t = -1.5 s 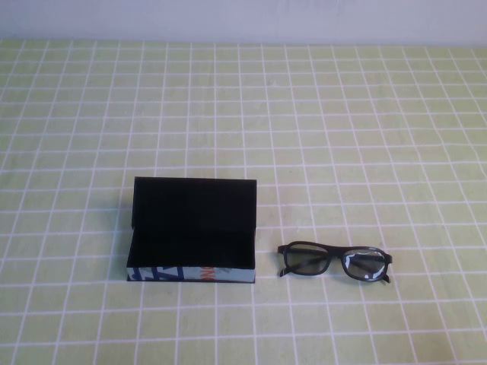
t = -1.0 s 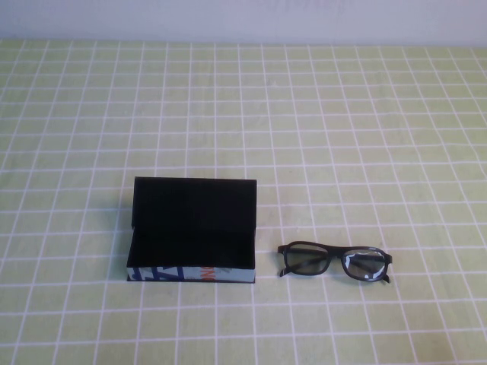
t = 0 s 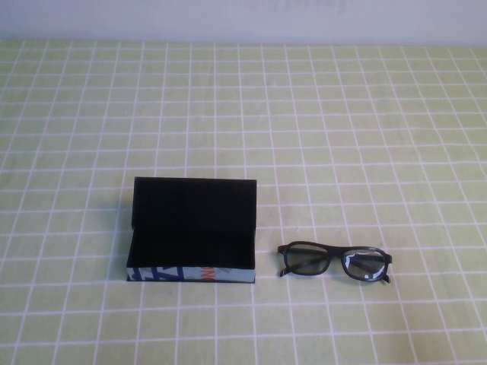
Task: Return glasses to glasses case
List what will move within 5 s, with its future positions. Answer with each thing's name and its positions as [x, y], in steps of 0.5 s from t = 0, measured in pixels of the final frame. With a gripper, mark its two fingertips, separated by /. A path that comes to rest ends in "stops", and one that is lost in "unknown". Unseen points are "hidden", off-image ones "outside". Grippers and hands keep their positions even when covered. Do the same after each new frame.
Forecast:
black-framed glasses: [335, 262] [335, 262] [335, 262] [335, 262] [335, 262] [335, 262] [335, 260] [336, 258] [336, 258] [324, 247] [263, 234]
robot's right gripper: outside outside [481, 313]/[481, 313] [373, 301]/[373, 301] [332, 266]/[333, 259] [341, 263]/[342, 240] [333, 267]/[333, 244] [331, 266]/[331, 244] [335, 270]/[335, 255] [335, 267]/[335, 262] [245, 235]/[245, 229]

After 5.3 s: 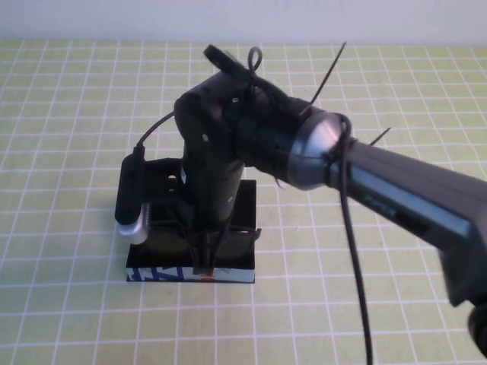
black-framed glasses: [199, 241] [195, 237] [195, 248] [190, 247] [191, 250] stops
robot's left gripper: outside outside outside outside outside outside outside outside outside outside [87, 317]/[87, 317]
robot's right gripper: [198, 245]/[198, 239] [194, 240]/[194, 235] [195, 252]/[195, 247] [187, 251]/[188, 246] [189, 256]/[189, 251] [192, 260]/[193, 242] [191, 204]/[196, 189] [234, 153]/[234, 153] [252, 132]/[252, 132] [244, 133]/[244, 133] [243, 138]/[243, 138]

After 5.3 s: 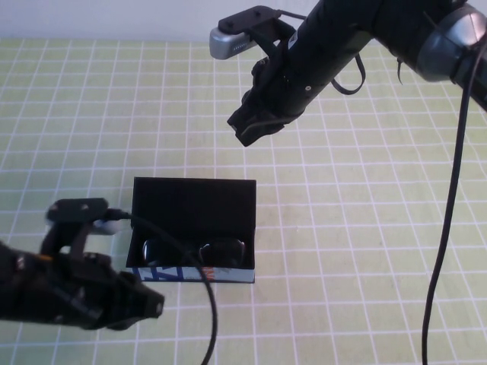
black glasses case with printed side: [193, 230] [193, 230] [193, 230] [189, 230] [184, 230] [185, 236] [186, 249] [186, 253] stops
robot's left gripper: [159, 304]/[159, 304] [195, 284]/[195, 284] [195, 282]/[195, 282] [195, 286]/[195, 286] [194, 285]/[194, 285] [193, 284]/[193, 284] [181, 273]/[181, 273] [107, 258]/[107, 258] outside outside outside
robot's right gripper: [243, 138]/[243, 138] [265, 141]/[265, 141] [248, 163]/[248, 163] [238, 190]/[238, 190] [230, 180]/[230, 180] [219, 189]/[219, 189] [228, 233]/[228, 233] [229, 267]/[229, 267] [229, 219]/[229, 219] [355, 227]/[355, 227] [420, 305]/[420, 305]

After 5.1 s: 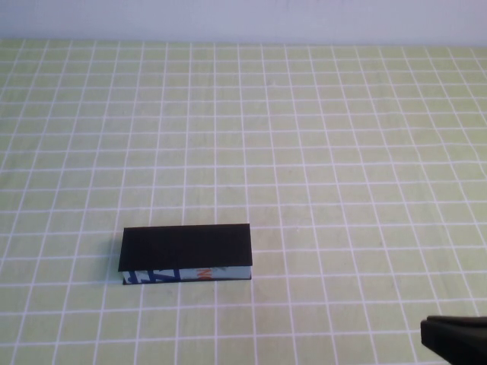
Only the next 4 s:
robot's right gripper: [425, 328]/[425, 328] [473, 290]/[473, 290] outside outside stops

